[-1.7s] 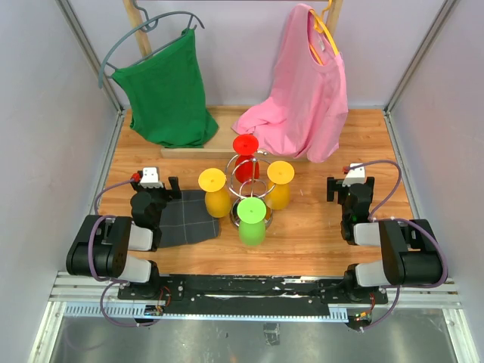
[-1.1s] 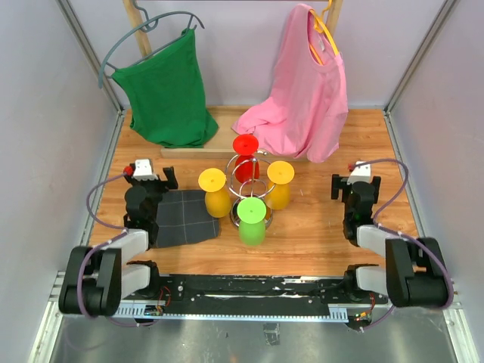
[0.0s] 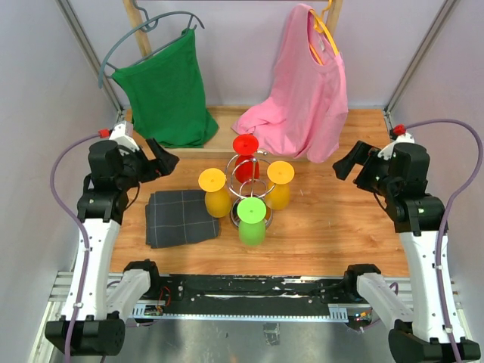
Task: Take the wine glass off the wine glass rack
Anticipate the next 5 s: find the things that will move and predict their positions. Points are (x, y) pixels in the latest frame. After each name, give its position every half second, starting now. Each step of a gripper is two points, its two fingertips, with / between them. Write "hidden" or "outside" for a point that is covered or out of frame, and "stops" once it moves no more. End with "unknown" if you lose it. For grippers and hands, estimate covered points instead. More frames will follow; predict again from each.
yellow wine glass: (216, 194) (216, 194) (216, 194) (216, 194) (216, 194) (216, 193) (215, 191) (213, 187) (201, 181) (188, 132) (214, 109)
robot's left gripper: (155, 164)/(177, 157) (181, 180)/(192, 170) (192, 191)/(199, 181) (197, 186)/(200, 179) (200, 185)/(202, 181) (202, 181)/(202, 181) (203, 181)/(203, 181) (197, 175)/(197, 175) (185, 171)/(185, 171) (169, 128)/(169, 128) (201, 117)/(201, 117)
robot's right gripper: (336, 165)/(363, 175) (326, 185)/(347, 197) (324, 186)/(345, 200) (325, 186)/(346, 200) (327, 188)/(347, 202) (327, 189)/(348, 202) (328, 190)/(349, 204) (329, 191)/(350, 206) (330, 192)/(351, 206) (330, 188)/(350, 201) (328, 147)/(347, 157)

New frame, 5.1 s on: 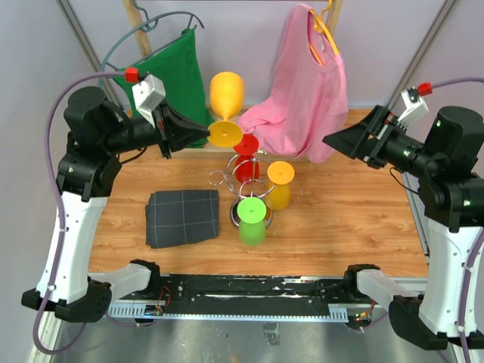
yellow wine glass: (226, 107) (225, 147) (244, 143) (270, 161) (281, 183) (287, 192) (294, 180) (355, 145) (385, 162) (381, 184) (374, 197)
robot's left gripper: (209, 129)/(209, 129) (202, 186)/(202, 186) (215, 168)/(215, 168) (238, 191)/(238, 191) (242, 201)/(242, 201) (245, 203)/(245, 203) (249, 182)/(239, 200) (219, 84)/(238, 119) (164, 111)/(191, 131) (173, 119)/(198, 134) (171, 121)/(196, 135)
robot's right gripper: (325, 137)/(343, 146) (312, 127)/(322, 135) (310, 105)/(317, 113) (306, 109)/(311, 116) (291, 161)/(296, 165) (283, 194)/(288, 194) (291, 193)/(292, 193) (345, 137)/(346, 137) (393, 149)/(394, 150) (371, 182)/(372, 182) (363, 193)/(364, 193)

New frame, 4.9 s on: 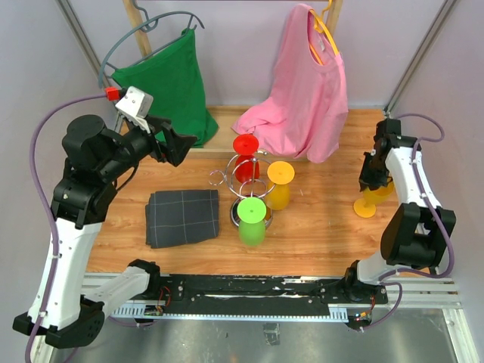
robot's left gripper: (170, 120)/(196, 135) (175, 123)/(199, 138) (177, 125)/(202, 139) (191, 126)/(210, 128) (217, 149)/(225, 136) (231, 147)/(234, 135) (232, 146)/(235, 136) (232, 151)/(235, 142) (235, 149)/(237, 143) (236, 145)/(236, 145) (234, 142)/(234, 142)
robot's right gripper: (364, 191)/(365, 191) (360, 190)/(368, 193) (364, 173)/(390, 183) (370, 186)/(403, 197) (344, 197)/(373, 202) (337, 197)/(364, 200) stops

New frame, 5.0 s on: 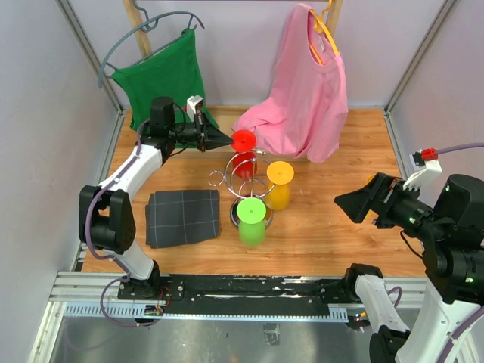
red wine glass: (244, 154) (241, 148) (243, 144) (235, 128) (223, 117) (223, 142) (233, 170) (241, 161) (249, 163) (250, 188) (250, 205)
robot's left gripper: (233, 141)/(233, 141) (227, 135)/(227, 135) (229, 128)/(229, 128) (226, 119)/(226, 119) (204, 103)/(204, 103) (202, 163)/(202, 163) (208, 195)/(208, 195) (212, 184)/(212, 184) (229, 195)/(229, 195) (216, 217)/(216, 217) (210, 230)/(210, 230)
robot's right gripper: (337, 196)/(362, 199) (336, 197)/(362, 199) (336, 197)/(362, 199) (336, 195)/(362, 197) (333, 175)/(354, 179) (329, 134)/(342, 140) (277, 163)/(290, 162) (279, 164)/(292, 163) (285, 150)/(302, 147) (281, 166)/(300, 165) (279, 189)/(295, 185)

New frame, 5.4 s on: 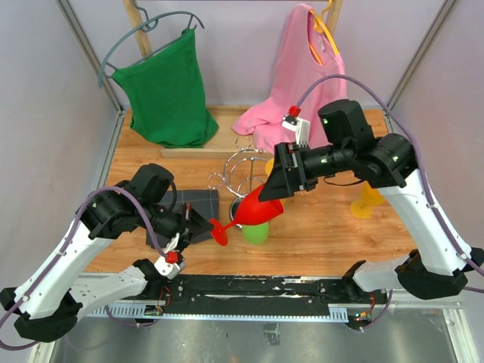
red wine glass: (251, 212) (252, 208) (292, 183) (381, 160) (397, 180) (347, 184) (339, 193) (342, 197) (342, 203) stops
robot's left gripper: (212, 228)/(212, 228) (212, 226)/(212, 226) (225, 195)/(211, 222) (215, 112)/(237, 147) (211, 119)/(236, 147) (214, 125)/(238, 152) (213, 127)/(237, 154) (212, 128)/(236, 155) (210, 130)/(234, 158) (208, 130)/(232, 157) (200, 122)/(226, 138)
robot's right gripper: (260, 198)/(277, 193) (249, 206)/(252, 205) (263, 187)/(263, 186) (401, 170)/(402, 170) (383, 181)/(384, 181) (334, 186)/(336, 186) (326, 188)/(327, 188) (330, 189)/(331, 189) (332, 195)/(334, 196) (332, 178)/(348, 181) (333, 195)/(352, 203)

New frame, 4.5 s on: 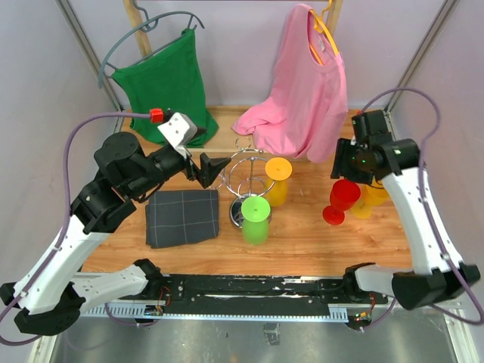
green wine glass: (256, 220) (256, 220) (256, 220) (256, 220) (256, 220) (253, 219) (257, 217) (263, 215) (263, 213) (262, 217) (260, 227)
robot's left gripper: (206, 129)/(230, 156) (198, 119)/(224, 132) (206, 115)/(228, 122) (207, 118)/(229, 123) (209, 118)/(230, 123) (210, 119)/(231, 125) stops
robot's right gripper: (334, 176)/(352, 180) (329, 198)/(346, 205) (271, 202)/(286, 207) (268, 209)/(278, 214) (266, 211)/(273, 216) (265, 211)/(268, 213) (267, 210)/(267, 210) (272, 207)/(272, 207) (275, 204)/(275, 204) (269, 209)/(270, 209) (269, 221)/(270, 221)

